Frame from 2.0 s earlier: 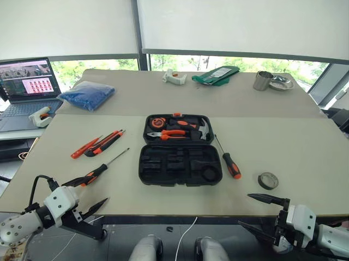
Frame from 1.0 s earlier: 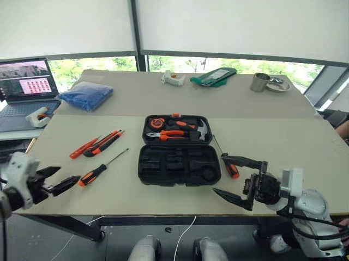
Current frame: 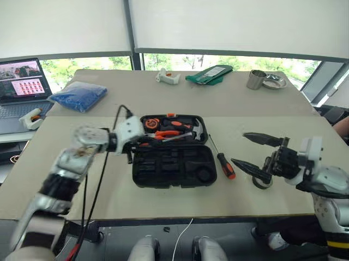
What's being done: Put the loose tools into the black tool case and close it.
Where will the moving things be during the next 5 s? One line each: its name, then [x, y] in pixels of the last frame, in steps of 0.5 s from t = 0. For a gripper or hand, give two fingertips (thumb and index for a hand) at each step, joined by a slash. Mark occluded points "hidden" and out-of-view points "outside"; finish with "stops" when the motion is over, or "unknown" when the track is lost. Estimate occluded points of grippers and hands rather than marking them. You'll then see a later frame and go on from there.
black and orange screwdriver: [162, 140] [163, 148] [161, 152] [162, 152] [162, 152] [161, 152] [162, 153] [161, 153] [157, 152] stops
black and orange screwdriver: [223, 159] [222, 159] [223, 158] [225, 158] [225, 158] [221, 157] [224, 159] [225, 153] [224, 116] [185, 149] [185, 154]
roll of black tape: [262, 181] [262, 181] [262, 180] [264, 180] [264, 180] [260, 177] [261, 179] [261, 180] [257, 175] stops
left gripper: [159, 139]/[162, 143] [161, 145]/[165, 149] [160, 148]/[163, 153] [162, 149]/[164, 153] [165, 151]/[166, 154] [142, 146]/[147, 171] [145, 148]/[150, 175] [146, 148]/[152, 175] [145, 144]/[152, 169] [130, 154]/[140, 177] [131, 156]/[141, 179]
right gripper: [243, 134]/[231, 159] [237, 138]/[226, 161] [234, 142]/[222, 165] [232, 142]/[221, 165] [249, 144]/[233, 160] [282, 183]/[260, 191] [252, 164]/[236, 174] [231, 148]/[224, 159] [232, 122]/[226, 129] [190, 145]/[192, 154] [190, 151]/[191, 158]

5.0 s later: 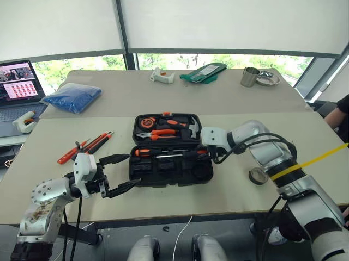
black and orange screwdriver: [185, 154] [182, 154] [180, 155] [179, 156] [180, 156] [179, 156] [177, 157] [179, 157] [179, 157] [182, 159] [182, 159]
orange voltage tester pen: [73, 152] [69, 154] [69, 154] [68, 154] [70, 154] [70, 153] [67, 155] [70, 153] [69, 154] [71, 153] [75, 145]
left gripper: [131, 156]/[141, 179] [134, 156]/[142, 180] [131, 157]/[140, 180] [129, 157]/[137, 180] [127, 158]/[137, 181] [126, 157]/[136, 179] [91, 156]/[109, 172] [22, 189]/[49, 192] [32, 165]/[55, 166] [59, 151]/[78, 156] [71, 141]/[82, 145]
right gripper: [190, 151]/[191, 158] [186, 151]/[187, 158] [183, 142]/[184, 149] [181, 130]/[182, 137] [173, 150]/[173, 154] [168, 154]/[168, 157] [191, 140]/[187, 156] [222, 153]/[214, 176] [220, 138]/[207, 162] [221, 133]/[208, 158] [220, 137]/[209, 164]
human hand: [343, 215]/[346, 225] [333, 215]/[337, 223] [330, 213]/[335, 220] [329, 213]/[335, 219] [329, 215]/[335, 220] [327, 214]/[333, 219] [328, 214]/[334, 219] outside outside outside outside

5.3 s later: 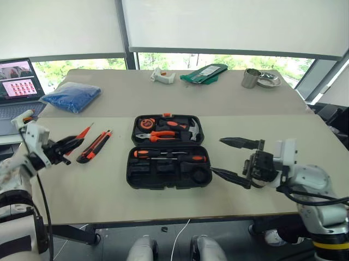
orange voltage tester pen: [78, 140] [133, 159] [150, 164] [151, 163] [151, 163] [151, 164] [151, 164] [149, 164] stops
left gripper: [79, 136]/[85, 139] [133, 154]/[135, 160] [148, 159]/[149, 167] [151, 158]/[150, 166] [155, 153]/[154, 165] [153, 145]/[153, 156] [154, 160]/[154, 162] [152, 159]/[152, 162] [126, 152]/[133, 156] [100, 144]/[114, 149] [92, 143]/[108, 148]
right gripper: [219, 140]/[210, 167] [226, 145]/[219, 173] [225, 148]/[219, 175] [224, 149]/[218, 176] [222, 149]/[216, 176] [219, 149]/[213, 175] [218, 149]/[211, 175] [218, 152]/[212, 177] [217, 146]/[209, 172] [216, 141]/[207, 166] [217, 140]/[208, 164]

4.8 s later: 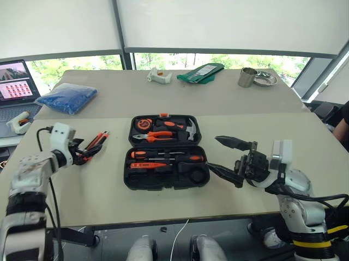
black and orange screwdriver: [154, 154] [153, 155] [154, 154] [154, 153] [155, 153] [157, 153] [158, 154] [159, 155] stops
orange voltage tester pen: [149, 165] [148, 166] [148, 165] [149, 165] [150, 164] [152, 165] [153, 166] [154, 166] stops
orange and black utility knife: [91, 148] [109, 154] [133, 161] [157, 169] [160, 172] [162, 175] [165, 179] stops
black tool case: [166, 153] [165, 154] [166, 153] [166, 153] [168, 152] [169, 153] [171, 154] stops
left gripper: [85, 139]/[103, 145] [106, 148]/[118, 155] [130, 157]/[136, 165] [154, 166]/[154, 176] [157, 170]/[159, 179] [160, 167]/[162, 178] [163, 153]/[166, 173] [162, 172]/[162, 175] [165, 174]/[165, 177] [167, 168]/[168, 177] [153, 150]/[157, 177]
right gripper: [215, 138]/[206, 163] [222, 143]/[213, 168] [229, 149]/[220, 174] [236, 154]/[228, 180] [236, 156]/[227, 182] [235, 156]/[226, 181] [234, 156]/[224, 181] [231, 157]/[222, 181] [233, 158]/[223, 182] [252, 167]/[239, 187] [285, 183]/[266, 199]

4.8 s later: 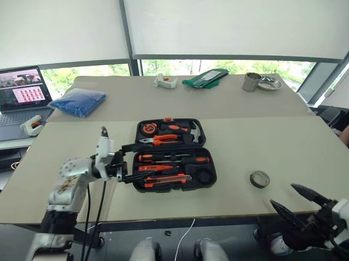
black and orange screwdriver: [161, 157] [160, 156] [159, 157] [159, 158] [159, 158] [158, 158] [158, 158] [158, 158] [155, 158] [157, 162] [158, 167]
black and orange screwdriver: [185, 160] [184, 160] [183, 161] [184, 161] [184, 162] [184, 161] [184, 161] [183, 161] [181, 160] [182, 166] [184, 172]
orange voltage tester pen: [156, 168] [155, 168] [154, 169] [154, 170] [154, 170] [154, 170] [154, 170] [153, 170] [151, 169] [152, 174] [153, 179]
orange and black utility knife: [167, 180] [166, 180] [165, 181] [166, 182] [166, 183] [165, 182] [165, 182] [165, 182] [162, 182] [163, 188] [163, 194]
roll of black tape: [260, 180] [258, 178] [251, 176] [233, 169] [215, 162] [206, 172] [206, 175] [203, 176] [200, 175] [202, 183] [204, 191]
black tool case: [174, 156] [172, 156] [171, 156] [172, 157] [172, 157] [171, 157] [171, 157] [171, 157] [168, 156] [170, 161] [171, 167]
left gripper: [152, 145]/[156, 172] [153, 159]/[158, 185] [156, 165]/[161, 191] [159, 163]/[165, 189] [162, 160]/[170, 188] [159, 159]/[167, 186] [150, 157]/[160, 181] [127, 149]/[137, 161] [122, 151]/[124, 153] [121, 154]/[125, 159] [120, 158]/[126, 165]
right gripper: [291, 184]/[270, 200] [276, 181]/[261, 198] [259, 175]/[247, 190] [236, 168]/[229, 179] [214, 162]/[211, 169] [206, 172]/[203, 178] [208, 169]/[204, 178] [210, 142]/[205, 156] [202, 144]/[201, 146] [212, 146]/[209, 152] [222, 148]/[216, 158]

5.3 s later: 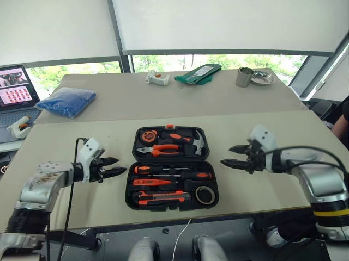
black and orange screwdriver: [159, 170] [158, 169] [157, 168] [156, 166] [158, 164] [161, 161] [162, 160] [161, 161] hidden hidden hidden
black and orange screwdriver: [185, 176] [184, 175] [182, 174] [181, 173] [183, 170] [186, 166] [188, 164] [187, 165] hidden hidden hidden
orange voltage tester pen: [153, 182] [152, 181] [151, 180] [150, 178] [152, 177] [156, 174] [158, 173] [156, 173] hidden hidden hidden
orange and black utility knife: [164, 198] [162, 197] [160, 195] [159, 193] [162, 191] [166, 188] [169, 186] [167, 188] hidden hidden hidden
roll of black tape: [205, 195] [204, 194] [202, 193] [200, 192] [203, 189] [207, 184] [209, 182] [207, 183] hidden hidden hidden
black tool case: [172, 170] [171, 169] [169, 168] [168, 166] [170, 162] [174, 156] [176, 152] [174, 164] [175, 180] stops
left gripper: [119, 160]/[127, 169] [123, 155]/[131, 163] [131, 149]/[135, 155] [139, 144]/[139, 147] [138, 141]/[138, 145] [136, 138]/[137, 142] [133, 136]/[135, 140] [127, 149]/[131, 157] [121, 158]/[126, 169] [128, 151]/[129, 155] [140, 154]/[140, 158]
right gripper: [228, 150]/[220, 161] [221, 144]/[212, 154] [211, 145]/[206, 152] [200, 146]/[199, 150] [203, 141]/[202, 145] [207, 135]/[206, 139] [210, 131]/[209, 135] [214, 143]/[213, 150] [223, 167]/[222, 177] [224, 190]/[223, 196] [207, 202]/[206, 205]

